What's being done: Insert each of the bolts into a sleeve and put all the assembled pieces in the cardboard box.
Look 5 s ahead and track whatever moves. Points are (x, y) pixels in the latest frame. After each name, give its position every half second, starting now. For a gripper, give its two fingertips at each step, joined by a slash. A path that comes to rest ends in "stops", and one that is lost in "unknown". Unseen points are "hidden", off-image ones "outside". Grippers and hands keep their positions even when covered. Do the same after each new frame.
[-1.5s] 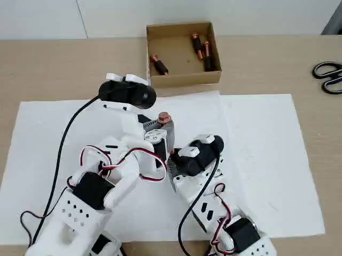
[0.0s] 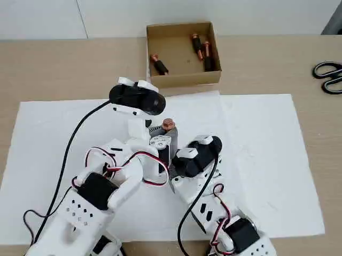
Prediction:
copper bolt: (171, 140) (171, 144) (171, 148) (172, 152) (173, 156) (175, 161) (177, 161) (186, 156) (202, 147) (204, 124) hidden
black sleeve: (177, 159) hidden hidden hidden hidden hidden (177, 160) (186, 154) (202, 145) (203, 122) (197, 72)
left gripper: (164, 129)/(175, 130) (164, 133)/(175, 134) (164, 138)/(175, 139) (164, 142)/(175, 144) (164, 146)/(176, 148) (162, 146)/(178, 152) (153, 134)/(175, 138) (137, 122)/(159, 124) (102, 115)/(124, 112) (71, 123)/(87, 118) (39, 145)/(48, 143)
right gripper: (171, 161)/(183, 155) (171, 161)/(183, 155) (171, 161)/(182, 156) (170, 162)/(182, 156) (170, 161)/(182, 156) (171, 161)/(183, 155) (169, 160)/(183, 154) (178, 151)/(191, 148) (195, 140)/(208, 138) (196, 118)/(209, 116) (190, 70)/(203, 68)

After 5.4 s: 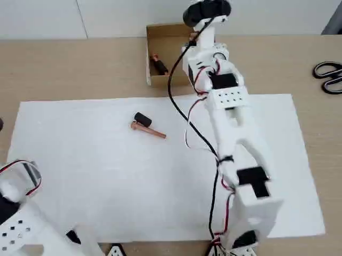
copper bolt: (194, 47) (189, 45) hidden hidden hidden (184, 58) stops
black sleeve: (193, 45) hidden hidden hidden hidden (184, 63) stops
right gripper: (189, 46)/(201, 43) (183, 45)/(195, 43) (180, 51)/(195, 49) (178, 52)/(195, 50) (167, 61)/(184, 57) (144, 92)/(162, 85) (136, 111)/(153, 104) (135, 123)/(152, 115) (135, 124)/(151, 116) (135, 125)/(149, 117) (136, 125)/(147, 118)

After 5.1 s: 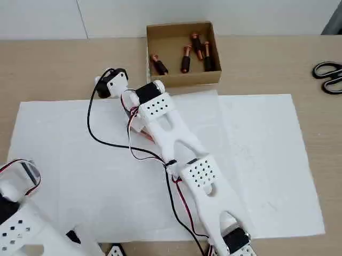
copper bolt: (143, 133) (141, 136) (139, 138) (139, 138) stops
black sleeve: hidden hidden hidden hidden (206, 132) (202, 135) (199, 136) (198, 140) (199, 141) (201, 141) (210, 138)
left gripper: (25, 162)/(32, 161) (25, 162)/(32, 161) (25, 162)/(32, 161) (25, 162)/(32, 161) (25, 162)/(32, 161) (25, 162)/(32, 161) (25, 162)/(32, 161) (25, 162)/(32, 161) (25, 162)/(32, 161) (25, 162)/(32, 161) (29, 153)/(38, 150)
right gripper: (136, 125)/(147, 118) (143, 116)/(154, 110) (150, 107)/(162, 102) (167, 105)/(180, 101) (194, 128)/(207, 125) (196, 138)/(209, 135) (192, 140)/(207, 137) (191, 140)/(206, 137) (191, 142)/(206, 139) (194, 142)/(207, 139) (204, 138)/(217, 136)

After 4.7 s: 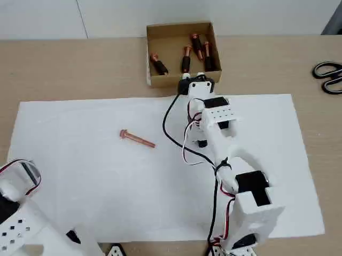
copper bolt: (137, 139) (137, 139) (137, 139) (137, 139) (137, 139) (137, 139) (137, 140) (137, 146) (130, 146) (117, 144) (117, 147)
black sleeve: (202, 141) (215, 135) (221, 133) (222, 129) (225, 118) (217, 119) stops
left gripper: (25, 162)/(32, 161) (32, 146)/(42, 143) (60, 133)/(75, 131) (93, 130)/(111, 129) (112, 143)/(130, 141) (123, 143)/(139, 136) (127, 146)/(140, 137) (129, 146)/(137, 142) (125, 144)/(133, 143) (113, 141)/(122, 144) (113, 141)/(122, 145)
right gripper: (196, 142)/(208, 139) (209, 135)/(222, 133) (214, 132)/(228, 131) (216, 128)/(229, 127) (219, 117)/(232, 116) (211, 118)/(224, 117) stops

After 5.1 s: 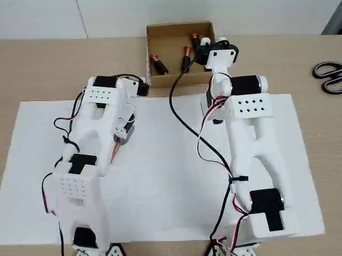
copper bolt: (117, 147) (117, 147) (114, 136) (111, 126) (90, 124) (73, 132) (67, 136) (68, 143) (76, 146) (90, 124) (117, 118)
black sleeve: (217, 117) (217, 117) (217, 116) (217, 115) hidden (225, 119) (219, 124) (210, 131) (203, 135) (195, 141) (189, 145)
left gripper: (113, 140)/(122, 145) (115, 139)/(122, 142) (112, 128)/(120, 132) (110, 118)/(118, 121) (87, 117)/(96, 119) (69, 120)/(79, 121) (61, 124)/(73, 124) (58, 133)/(69, 132) (61, 140)/(72, 135) (75, 114)/(87, 110) (104, 106)/(116, 103)
right gripper: (211, 116)/(224, 115) (211, 116)/(224, 115) (211, 115)/(224, 114) (211, 114)/(224, 112) (212, 110)/(225, 108) (216, 114)/(229, 112) (211, 122)/(225, 119) (202, 129)/(216, 127) (195, 133)/(210, 130) (187, 139)/(202, 134) (181, 143)/(196, 138)

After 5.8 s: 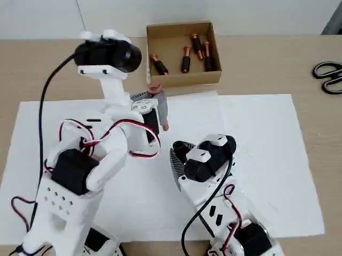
copper bolt: (160, 108) (167, 115) (174, 122) (174, 122) (176, 126) (176, 132) (177, 138) (177, 144) (178, 149) (180, 154) (182, 158)
left gripper: (150, 93)/(161, 93) (157, 101)/(169, 101) (165, 108)/(177, 109) (165, 108)/(177, 109) (167, 113)/(179, 113) (168, 120)/(180, 121) (168, 127)/(180, 128) (168, 134)/(181, 135) (168, 135)/(186, 139) (167, 136)/(190, 142) (149, 124)/(181, 131)

